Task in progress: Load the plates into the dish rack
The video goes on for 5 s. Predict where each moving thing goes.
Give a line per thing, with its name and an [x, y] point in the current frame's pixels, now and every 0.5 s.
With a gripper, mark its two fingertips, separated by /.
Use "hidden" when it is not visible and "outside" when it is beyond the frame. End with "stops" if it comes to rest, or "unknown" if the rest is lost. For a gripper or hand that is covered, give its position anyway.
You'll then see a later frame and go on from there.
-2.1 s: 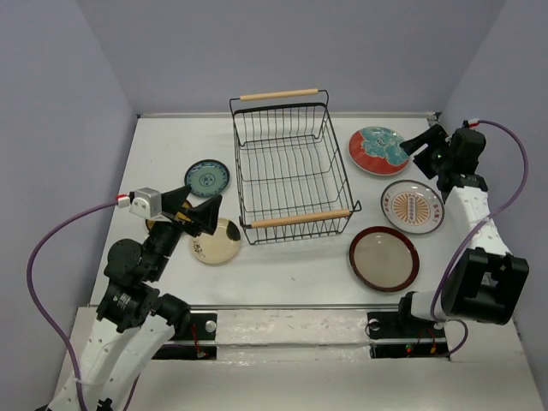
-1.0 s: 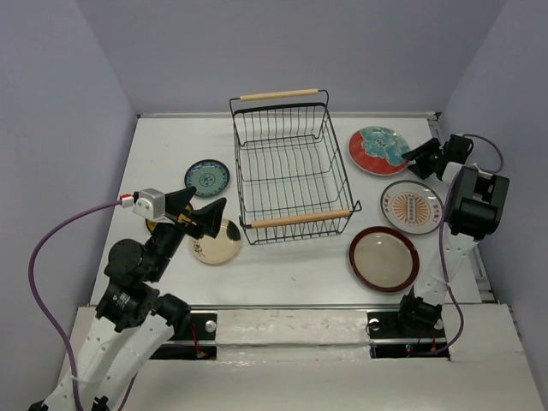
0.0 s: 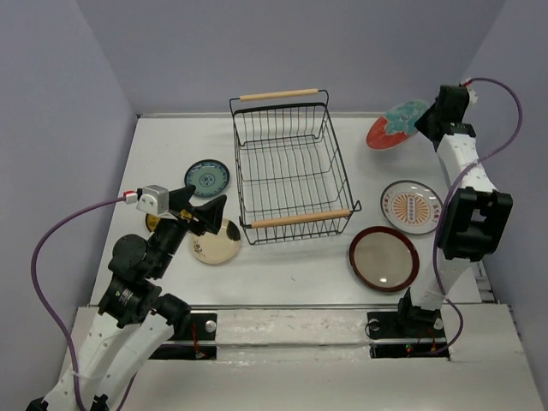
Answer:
red and teal plate: [399, 124] [337, 80] [314, 114] [315, 126] [317, 137] stops
white plate with orange sunburst: [412, 206] [412, 206] [412, 206] [412, 206] [412, 206] [412, 206] [412, 206] [412, 206] [412, 206] [433, 178] [385, 121]
robot's left gripper: [195, 185]/[225, 194] [193, 186]/[223, 195] [191, 186]/[220, 195] [191, 186]/[221, 195] [192, 186]/[222, 195] [193, 186]/[223, 194] [193, 186]/[222, 195] [190, 190]/[218, 201] [192, 191]/[219, 203] [195, 190]/[224, 201] [206, 189]/[233, 198]
robot's right gripper: [419, 122]/[419, 123] [354, 60]/[355, 60] [328, 97]/[328, 97] [322, 109]/[323, 109] [325, 118]/[326, 118] [317, 101]/[337, 97] [388, 130]/[396, 133] [428, 216]/[436, 233] [422, 223]/[425, 234] [438, 210]/[438, 210] [431, 141]/[431, 141]

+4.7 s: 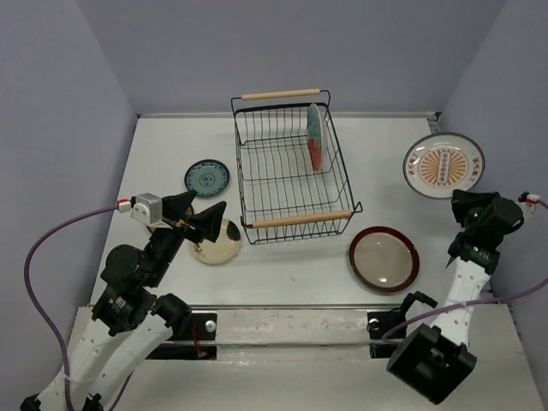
white plate with orange sunburst: [444, 165] [356, 99] [308, 113] [285, 126] [295, 134] [299, 141] [302, 144] stops
robot's left gripper: [196, 190]/[224, 200] [209, 187]/[236, 194] [193, 184]/[222, 187] [192, 185]/[221, 189] [194, 185]/[223, 190] [195, 185]/[224, 191] [195, 185]/[224, 191] [196, 185]/[225, 191] [198, 186]/[226, 192] [195, 187]/[223, 195] [194, 188]/[222, 197]
robot's right gripper: [454, 191]/[454, 191] [389, 119]/[389, 119] [305, 102]/[305, 102] [307, 120]/[307, 120] [310, 127]/[310, 127] [316, 127]/[316, 127] [308, 126]/[315, 125] [296, 117]/[318, 115] [364, 180]/[378, 183] [381, 234]/[381, 234] [375, 229]/[375, 229]

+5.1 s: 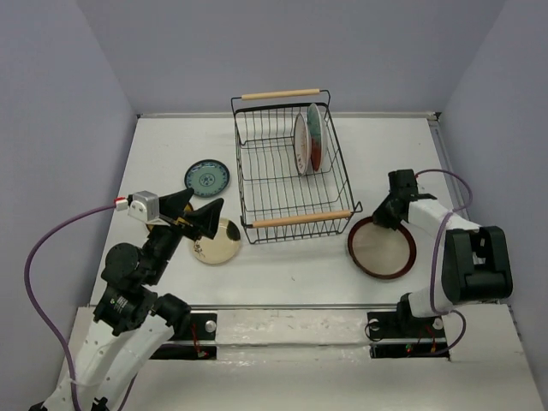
beige plate with dark red rim: [382, 247] [388, 215] [389, 211] [393, 208] [416, 182] [398, 114] [305, 133] [278, 144] [265, 161] [270, 181] [276, 163]
robot's left gripper: [193, 188]/[222, 197] [194, 188]/[222, 197] [195, 189]/[223, 198] [195, 189]/[223, 198] [206, 189]/[233, 199] [231, 175]/[254, 185] [256, 164]/[275, 170] [246, 155]/[256, 157] [240, 166]/[243, 167] [243, 180]/[245, 182] [198, 175]/[223, 180]
robot's right gripper: [376, 221]/[376, 221] [406, 187]/[406, 187] [416, 215]/[427, 233] [406, 223]/[406, 223] [446, 203]/[446, 203] [433, 125]/[433, 125] [337, 138]/[337, 138] [314, 144]/[314, 144] [285, 154]/[294, 155] [281, 165]/[282, 163] [290, 145]/[294, 145]

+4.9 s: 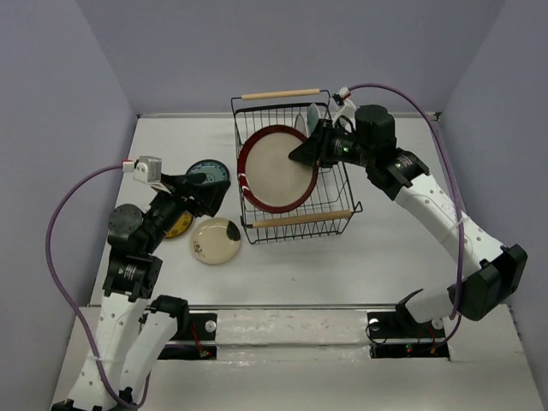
beige plate with dark red rim: [277, 169] [269, 141] [281, 137] [288, 138] [287, 138] stops
robot's left gripper: [205, 173]/[228, 179] [202, 191]/[229, 197] [210, 194]/[236, 203] [210, 194]/[236, 203] [210, 194]/[237, 203] [211, 193]/[237, 203] [210, 193]/[236, 201] [205, 192]/[232, 197] [189, 191]/[217, 186] [188, 181]/[210, 169] [172, 176]/[189, 164]
robot's right gripper: [289, 154]/[292, 154] [276, 120]/[281, 120] [285, 126]/[290, 125] [289, 124]/[294, 124] [287, 125]/[292, 124] [286, 125]/[293, 124] [283, 122]/[302, 121] [277, 108]/[297, 108] [278, 152]/[288, 149] [306, 182]/[325, 172] [314, 190]/[331, 180]

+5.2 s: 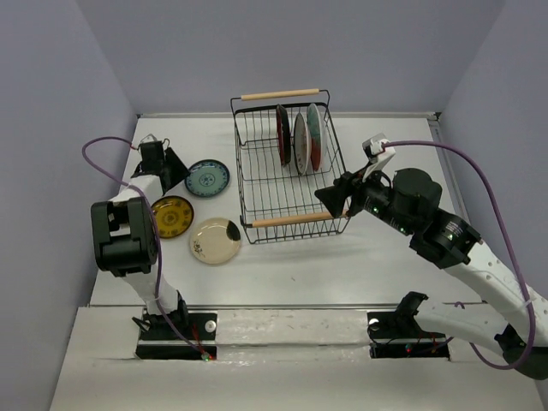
small blue patterned plate: [207, 178] [207, 178] [200, 165] [192, 148] [222, 165] [236, 158] [249, 124] hidden hidden hidden hidden
robot's left gripper: [173, 181]/[187, 171] [184, 182]/[194, 175] [183, 169]/[183, 169] [151, 142]/[151, 142] [197, 167]/[197, 167] [208, 187]/[221, 185] [213, 191]/[238, 196] [205, 195]/[232, 201] stops
robot's right gripper: [314, 191]/[330, 181] [310, 192]/[326, 183] [293, 198]/[310, 188] [262, 190]/[278, 178] [236, 176]/[254, 169] [248, 161]/[249, 161] [266, 114]/[267, 114] [265, 130]/[266, 130] [270, 134]/[271, 134] [281, 139]/[282, 139] [270, 146]/[285, 142]

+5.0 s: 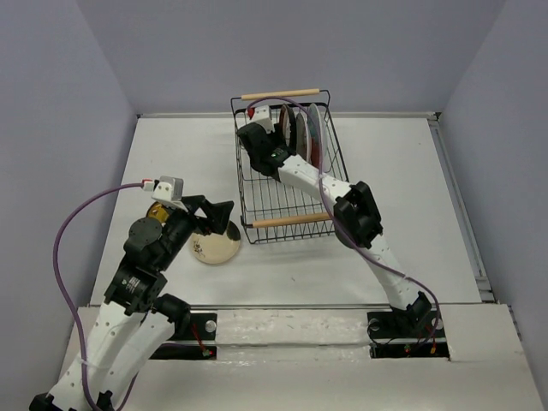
small yellow patterned plate: [170, 217] [170, 217] [170, 217] [170, 217] [175, 210] [163, 175] [194, 146] [225, 159] [239, 128] hidden hidden
robot's left gripper: [204, 196]/[232, 201] [194, 196]/[222, 195] [170, 211]/[189, 195] [163, 247]/[173, 226] [168, 231]/[169, 228] [151, 197]/[151, 197] [176, 163]/[176, 163] [196, 171]/[206, 170] [182, 186]/[209, 183] [183, 194]/[211, 191] [183, 194]/[212, 191]
robot's right gripper: [270, 146]/[285, 142] [253, 128]/[272, 124] [260, 168]/[277, 160] [272, 171]/[289, 163] [270, 174]/[285, 165] [258, 180]/[275, 168] [229, 176]/[246, 165] [234, 162]/[234, 162] [248, 132]/[250, 132] [267, 139]/[268, 139] [271, 153]/[272, 152]

